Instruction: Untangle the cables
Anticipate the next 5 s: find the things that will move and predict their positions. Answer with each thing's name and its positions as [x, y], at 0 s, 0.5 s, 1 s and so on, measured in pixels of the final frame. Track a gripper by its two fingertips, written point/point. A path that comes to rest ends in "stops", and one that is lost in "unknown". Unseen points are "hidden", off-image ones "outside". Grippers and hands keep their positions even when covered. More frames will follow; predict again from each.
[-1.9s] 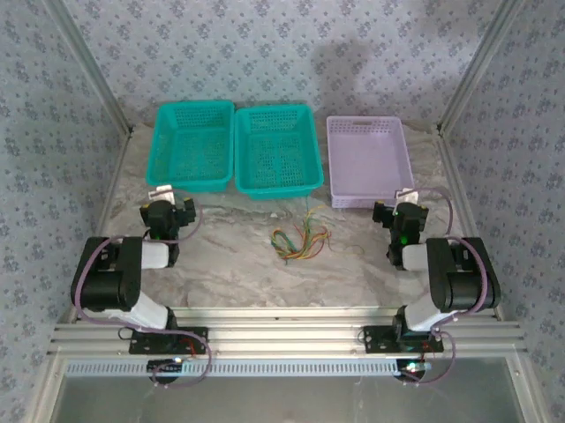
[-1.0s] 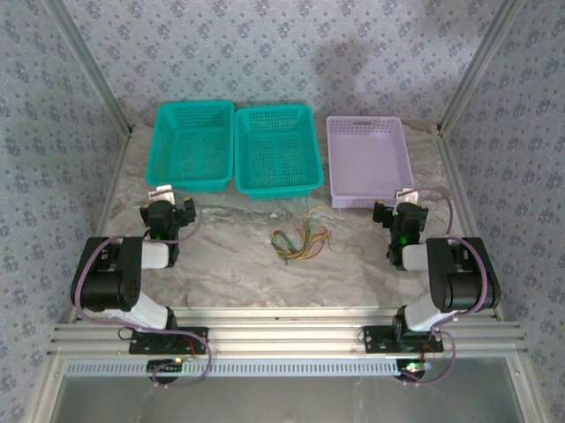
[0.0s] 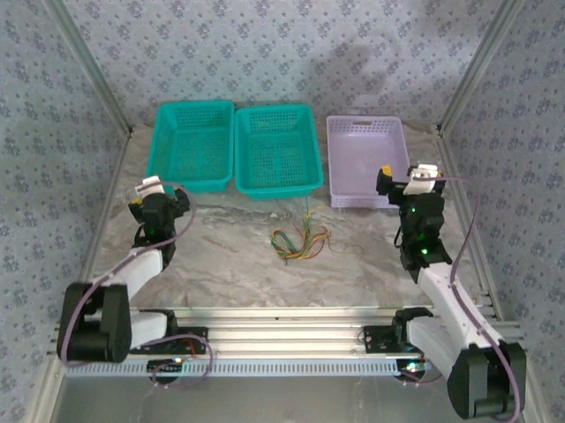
bundle of multicoloured cables: [300, 242] [300, 242] [300, 242] [300, 242] [300, 242] [300, 242] [300, 242] [300, 244] [301, 250] [293, 254] [285, 258]
thin yellow cable: [319, 247] [319, 247] [319, 247] [319, 247] [319, 247] [319, 247] [319, 247] [319, 249] [320, 256] [314, 265] [309, 274]
robot's left gripper: [143, 199]/[174, 188] [129, 217]/[150, 189] [185, 229]/[211, 215] [226, 242]/[253, 239] [253, 237]/[279, 237] [265, 232]/[288, 232] [272, 232]/[290, 233] [275, 232]/[289, 234] [278, 233]/[288, 235] [276, 234]/[283, 235] [272, 234]/[276, 234]
robot's right gripper: [389, 167]/[426, 170] [383, 171]/[411, 181] [333, 205]/[361, 209] [318, 229]/[347, 229] [325, 233]/[351, 236] [325, 233]/[351, 235] [326, 234]/[353, 236] [324, 234]/[352, 235] [335, 248]/[362, 255] [345, 252]/[364, 261] [349, 252]/[368, 263]

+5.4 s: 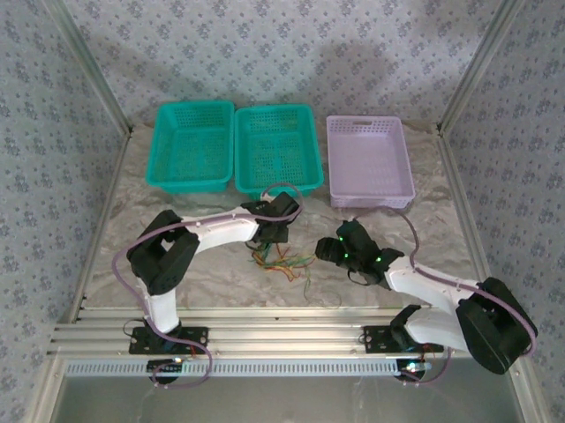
bundle of multicoloured cables: [278, 262] [275, 251] [272, 240] [270, 231] [269, 230] [269, 228] [272, 223] [269, 221] [258, 226] [249, 238] [244, 245]
thin yellow cable: [305, 281] [301, 265] [298, 250] [295, 236] [294, 233] [292, 230] [303, 223] [325, 215] [364, 211] [378, 204] [388, 193]
robot's left gripper: [272, 233]/[274, 233] [265, 218]/[267, 218] [253, 209]/[255, 209] [251, 206]/[252, 206] [251, 205]/[253, 204] [239, 204]/[240, 203] [239, 206]/[239, 205] [222, 207]/[222, 207] [208, 218]/[208, 218] [201, 229]/[201, 229] [200, 240]/[200, 240]
robot's right gripper: [321, 247]/[340, 253] [314, 244]/[333, 247] [308, 246]/[324, 244] [298, 256]/[315, 249] [285, 243]/[300, 234] [303, 224]/[303, 224] [338, 220]/[338, 220] [370, 213]/[371, 213] [396, 210]/[396, 210] [420, 200]/[420, 200] [425, 177]/[426, 177]

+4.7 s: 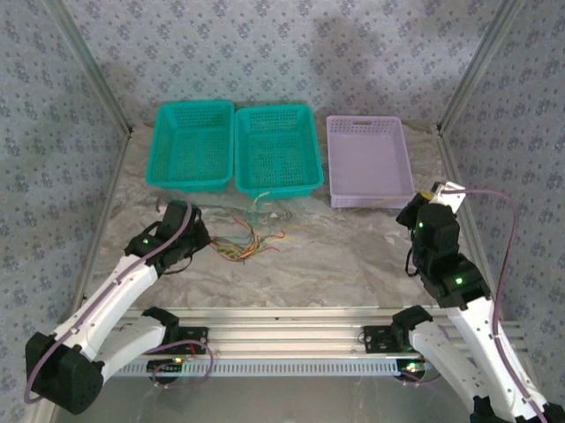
bundle of multicoloured cables: [245, 242] [243, 247] [240, 253] [244, 255] [251, 257] [258, 258] [262, 259] [264, 259] stops
thin yellow cable: [383, 202] [392, 187] [401, 173] [401, 164] [395, 157] [389, 151] [385, 150] [383, 153] [381, 156] [368, 167] [365, 169]
robot's left gripper: [200, 235]/[200, 235] [201, 241]/[201, 241] [200, 244]/[200, 244] [205, 244]/[205, 244] [215, 241]/[215, 241] [223, 243]/[223, 243] [226, 245]/[226, 245] [228, 246]/[228, 246] stops
robot's right gripper: [423, 195]/[423, 195] [430, 159]/[430, 159] [446, 118]/[446, 118] [419, 90]/[420, 90] [409, 59]/[409, 59] [414, 26]/[414, 26] [412, 58]/[412, 58] [405, 72]/[406, 72] [381, 117]/[381, 117] [371, 131]/[381, 133] [367, 148]/[387, 151]

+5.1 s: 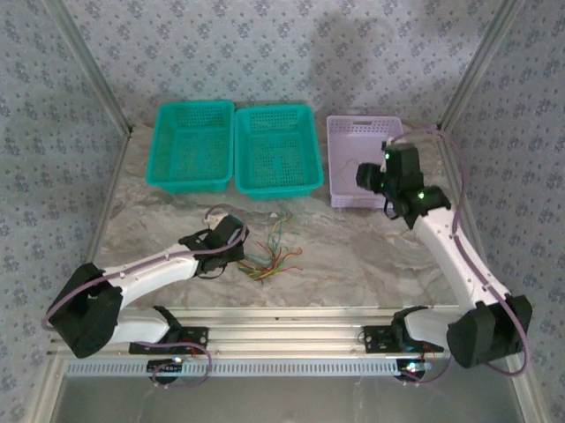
thin yellow cable: [365, 169] [365, 169] [365, 169] [365, 169] [365, 169] [364, 163] [362, 159] [362, 153] [364, 150] [364, 155] [367, 161]
robot's left gripper: [232, 247]/[232, 247] [234, 240]/[234, 240] [233, 240]/[233, 240] [232, 239]/[232, 239] [233, 238]/[233, 238] [233, 238]/[233, 238] [233, 238]/[233, 238] [234, 239]/[234, 239] [235, 241]/[235, 241] [237, 237]/[237, 237] [240, 232]/[240, 232]
robot's right gripper: [364, 170]/[383, 174] [351, 215]/[370, 216] [360, 218]/[375, 221] [361, 220]/[364, 221] [365, 209]/[365, 209] [368, 152]/[368, 152] [373, 111]/[373, 111] [378, 105]/[378, 105] [384, 75]/[384, 75] [371, 137]/[371, 137] [356, 131]/[378, 136]

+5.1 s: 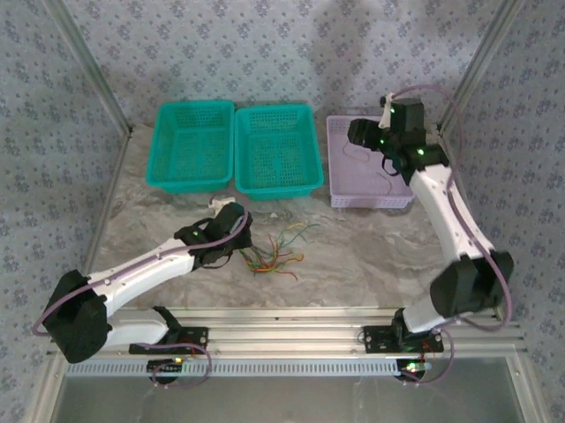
bundle of multicoloured cables: [275, 256] [269, 246] [267, 248] [264, 247] [261, 246] [270, 238] [248, 239] [245, 241] [253, 237] [256, 231] [258, 229]
robot's left gripper: [241, 231]/[241, 231] [250, 217]/[250, 217] [252, 215]/[252, 215] [254, 215]/[254, 215] [254, 216]/[254, 216] [250, 213]/[250, 213] [229, 212]/[229, 212] [236, 213]/[236, 213] [251, 208]/[251, 208] [253, 207]/[253, 207] [243, 205]/[243, 205]
robot's right gripper: [355, 129]/[378, 133] [296, 207]/[314, 201] [265, 239]/[276, 230] [260, 233]/[268, 225] [259, 233]/[262, 230] [282, 219]/[282, 219] [338, 203]/[339, 203] [296, 223]/[305, 216] [263, 237]/[271, 229] [262, 225]/[262, 225] [294, 210]/[294, 210]

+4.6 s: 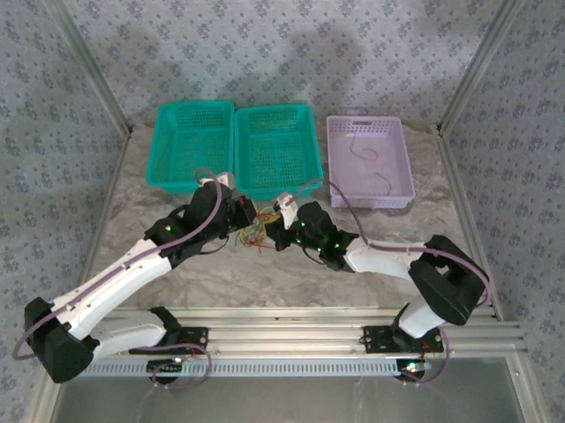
bundle of multicoloured cables: [257, 230] [258, 229] [259, 229] [260, 229] [260, 231] [262, 229] [270, 219] [288, 212] [299, 210] [310, 214] [328, 221]
robot's left gripper: [253, 207]/[253, 207] [235, 202]/[235, 202] [232, 202]/[232, 202] [251, 203]/[251, 203] [256, 207]/[256, 207] [258, 209]/[258, 209] [251, 209]/[251, 209] [238, 204]/[238, 204] [227, 197]/[227, 197] [209, 192]/[209, 192] [162, 185]/[167, 184]
robot's right gripper: [264, 223]/[265, 223] [309, 207]/[310, 207] [301, 222]/[308, 217] [261, 246]/[271, 236] [254, 233]/[267, 224] [256, 225]/[267, 218] [266, 215]/[266, 215] [299, 208]/[299, 207] [323, 205]/[323, 205] [340, 203]/[340, 203] [379, 221]/[380, 221]

